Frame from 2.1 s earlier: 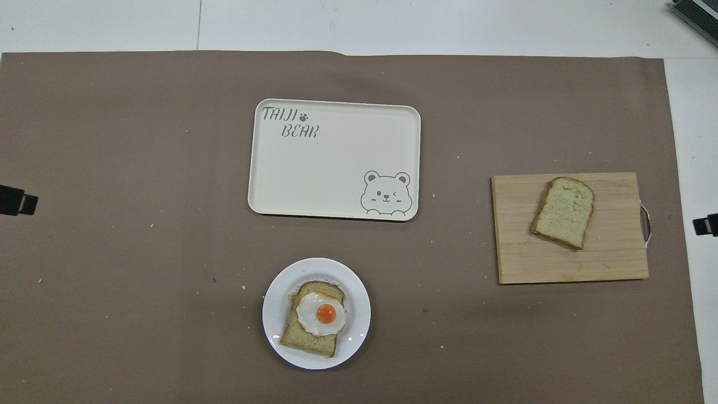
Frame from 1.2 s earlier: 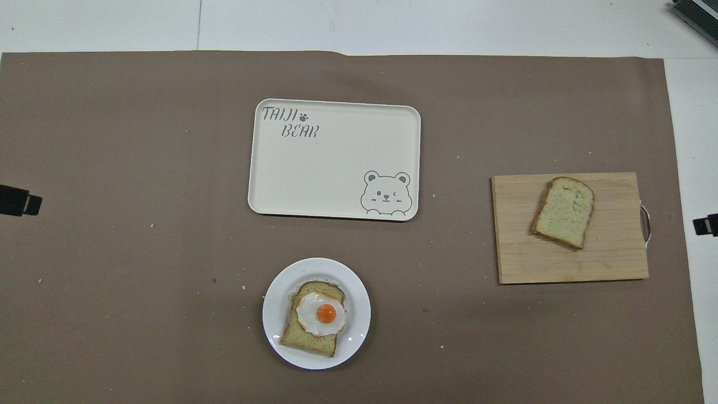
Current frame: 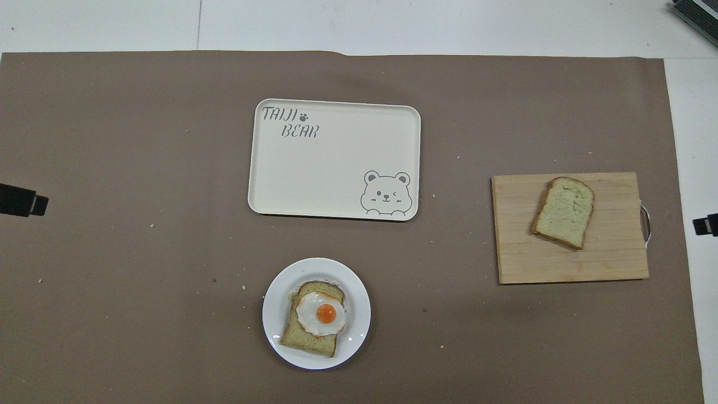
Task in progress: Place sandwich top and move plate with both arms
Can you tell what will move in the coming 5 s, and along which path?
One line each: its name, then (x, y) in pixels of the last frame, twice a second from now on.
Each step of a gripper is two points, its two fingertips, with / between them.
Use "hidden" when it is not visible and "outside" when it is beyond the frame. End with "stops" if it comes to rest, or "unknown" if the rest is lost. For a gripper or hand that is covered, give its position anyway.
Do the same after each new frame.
robot's left gripper: (40, 205)/outside (46, 205)/outside (46, 205)/outside (48, 205)/outside (50, 206)/outside stops
robot's right gripper: outside/(701, 227) outside/(697, 229) outside/(695, 229) outside/(694, 229) outside/(694, 229) outside/(696, 229) outside/(699, 233) outside/(697, 240) outside/(697, 240) outside/(697, 240) outside/(697, 250)

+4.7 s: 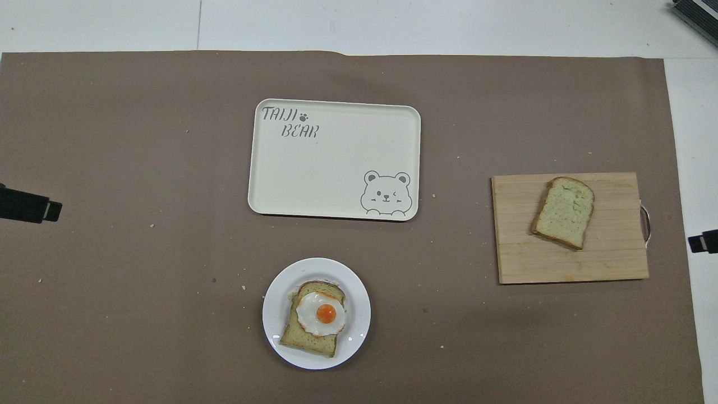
robot's right gripper: outside/(696, 244) outside/(696, 244) outside/(666, 220) (680, 202)/(628, 210) (655, 182)/(606, 189) (606, 172)/(562, 183) (597, 176)/(558, 188) (608, 194)/(571, 203) (600, 206)/(564, 214) (603, 211)/(569, 218) (586, 216)/(572, 218)

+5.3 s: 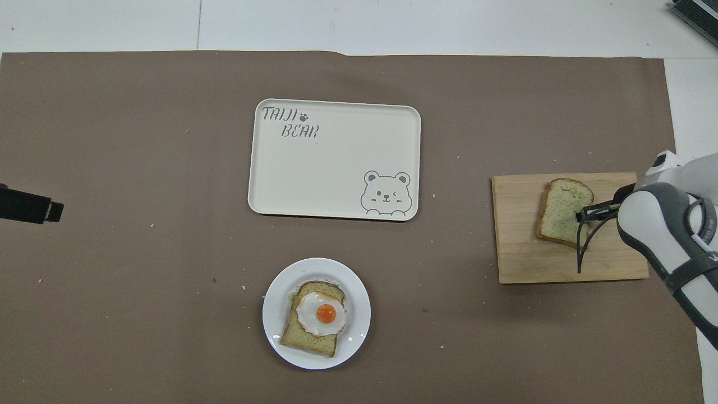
plain bread slice: (565, 212) (566, 213) (571, 211) (571, 215) (566, 236) (550, 261) (505, 276) (440, 274) (362, 273) (316, 283) (308, 297)
robot's right gripper: (584, 216)/(579, 217) (584, 216)/(580, 217) (592, 211)/(589, 212) (591, 215)/(587, 216) (591, 234)/(588, 235) (578, 256)/(574, 257) (532, 276)/(527, 278) (470, 273)/(465, 274) (387, 270)/(382, 270) (340, 285)/(336, 285) (330, 305)/(326, 304)

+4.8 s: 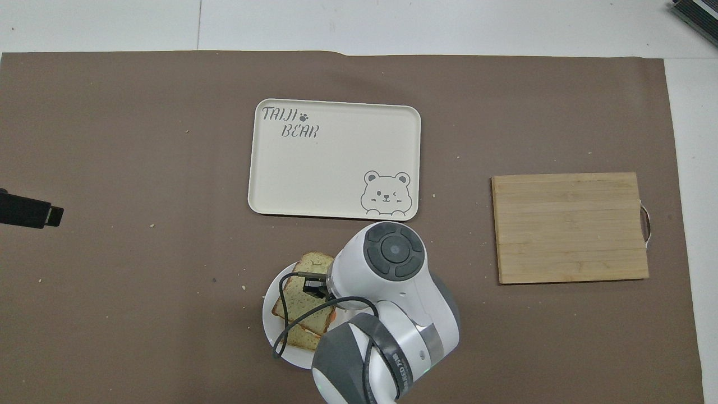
plain bread slice: (307, 293) (309, 303) (312, 305) stops
robot's left gripper: (55, 216)/outside (55, 216)/outside (50, 216)/outside (61, 233)/outside (132, 254)/(80, 242) (209, 261)/(175, 256) (241, 281)/(224, 275) (259, 286)/(249, 281) (274, 294)/(267, 290) (280, 307)/(275, 304) (279, 308)/(278, 308)
robot's right gripper: (333, 298)/(328, 297) (334, 308)/(329, 307) (343, 305)/(316, 301) (379, 277)/(333, 264) (432, 236)/(385, 217) (541, 220)/(487, 205) (610, 202)/(549, 193) (632, 191)/(568, 193) (636, 195)/(572, 195) (663, 202)/(600, 196) (663, 206)/(600, 202)

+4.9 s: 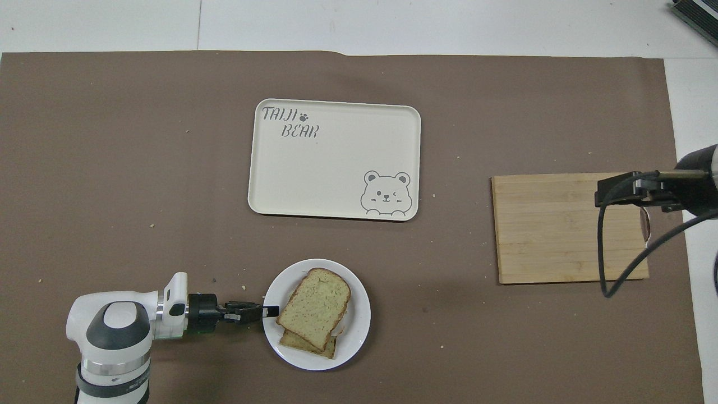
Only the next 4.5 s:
plain bread slice: (314, 309) (316, 301) (303, 250) (308, 182) (322, 152) (329, 147) stops
round white plate: (316, 314) (320, 308) (308, 258) (312, 192) (326, 161) (330, 156) stops
bread slice with fried egg: (314, 320) (318, 314) (308, 266) (313, 198) (326, 167) (329, 161) stops
robot's left gripper: (279, 308)/(278, 307) (282, 305)/(282, 305) (268, 262)/(268, 262) (264, 199)/(264, 200) (295, 158)/(295, 159) (296, 155)/(289, 161) (238, 129)/(213, 132) (138, 128)/(93, 115) (43, 149)/outside (8, 196)/outside
robot's right gripper: (663, 204)/(599, 200) (675, 212)/(611, 208) stops

